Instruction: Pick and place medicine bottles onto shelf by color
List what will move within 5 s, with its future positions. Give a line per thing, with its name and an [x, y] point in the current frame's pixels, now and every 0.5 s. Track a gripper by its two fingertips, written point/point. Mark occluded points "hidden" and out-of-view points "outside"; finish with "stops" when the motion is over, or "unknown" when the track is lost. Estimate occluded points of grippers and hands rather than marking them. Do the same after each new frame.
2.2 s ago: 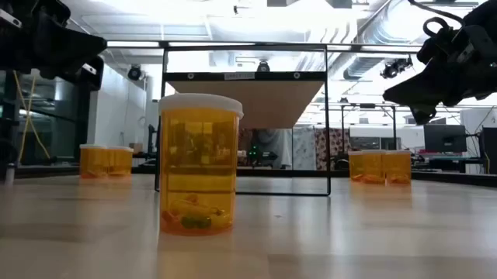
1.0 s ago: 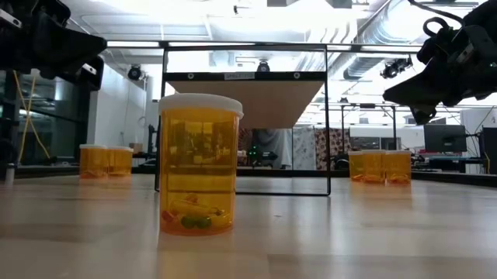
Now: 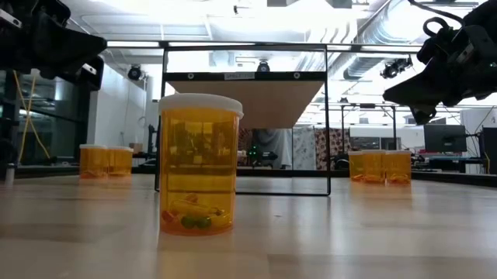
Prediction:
robot's left gripper: [110, 48]/[109, 48] [109, 48]/[109, 48] [109, 48]/[109, 48] [109, 48]/[109, 48] [110, 48]/[109, 48] [110, 48]/[109, 48] [111, 25]/[110, 25] [132, 20]/[131, 20] [137, 60]/[140, 58] [110, 114]/[124, 113] [92, 135]/[108, 140]

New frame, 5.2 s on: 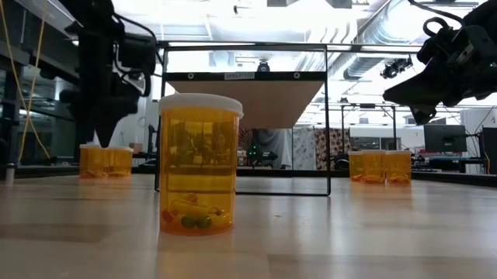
amber pill bottle with white cap: [93, 161] [92, 161] [93, 161] [95, 160] [105, 137] hidden hidden hidden hidden hidden hidden
robot's left gripper: [89, 140]/[105, 146] [88, 151]/[103, 160] [88, 154]/[102, 163] [90, 156]/[100, 162] [104, 143]/[114, 142] [164, 72]/[174, 67] [214, 73]/[224, 70] [221, 98]/[231, 97] [225, 99]/[234, 98] [222, 94]/[234, 93] [224, 37]/[235, 31]

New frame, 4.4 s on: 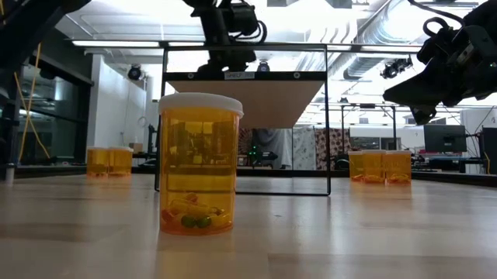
amber pill bottle with white cap: [374, 167] [374, 167] [374, 167] [374, 167] [374, 167] [374, 167] [374, 167] [374, 167] [373, 164] [367, 143] [362, 122]
robot's left gripper: [222, 97]/[233, 96] [223, 50]/[236, 44] [212, 14]/[220, 2] [169, 16]/outside [162, 9]/outside [162, 10]/outside [162, 10]/outside [162, 11]/outside stops
robot's right gripper: [385, 98]/[383, 100] [384, 98]/[383, 100] [384, 98]/[383, 100] [385, 98]/[383, 100] [378, 38]/[377, 41] [350, 61]/[352, 68] [352, 118]/[369, 125] [360, 152]/[377, 151] [364, 164]/[379, 160] [367, 163]/[376, 161] [364, 147]/[374, 148]

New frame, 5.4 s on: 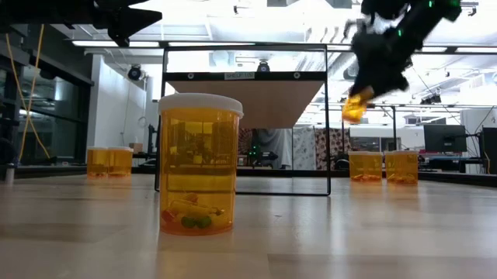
robot's right gripper: [350, 97]/[357, 104] [293, 59]/[302, 66] [256, 90]/[267, 93] [255, 100]/[265, 101] [249, 97]/[259, 99] [253, 99]/[263, 100] [253, 99]/[263, 101] [249, 96]/[264, 99] [248, 68]/[262, 73] [270, 58]/[284, 66] [273, 44]/[279, 63]

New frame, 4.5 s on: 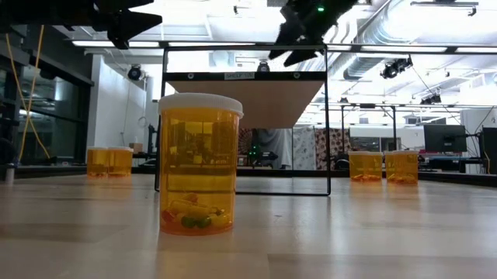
amber pill bottle with white cap: [120, 161] [120, 161] [120, 161] [120, 161] [122, 161] [126, 161] [132, 157] [140, 143] [155, 102] [191, 65] [228, 75]
amber pill bottle with white cap: [98, 161] [98, 161] [98, 161] [98, 161] [89, 163] [71, 167] [59, 167] [52, 167] [63, 167] [66, 167] [61, 167]
robot's left gripper: [163, 19]/[157, 2] [163, 17]/outside [159, 45]/[163, 28] [118, 119]/[137, 122] [115, 147]/[133, 152] [121, 152]/[139, 155] [124, 153]/[138, 155] [133, 139]/[146, 140] [148, 97]/[160, 92] [189, 61]/[198, 55] [228, 77]/[238, 73]
robot's right gripper: [270, 58]/[284, 66] [273, 44]/[279, 63] [273, 43]/[279, 62] [273, 45]/[282, 64] stops

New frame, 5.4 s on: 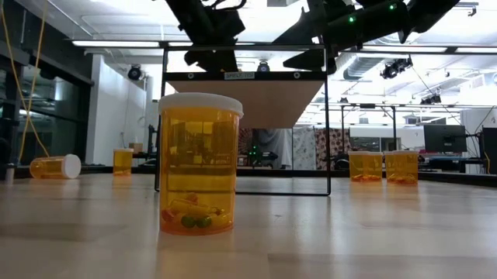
robot's left gripper: [227, 81]/[236, 80] [226, 81]/[237, 80] [226, 58]/[236, 51] [240, 64]/[240, 64] [240, 72]/[240, 72] [239, 75]/[239, 75] [240, 77]/[240, 77] [238, 69]/[238, 69] [236, 73]/[236, 73] [237, 72]/[237, 72] [240, 74]/[240, 74]

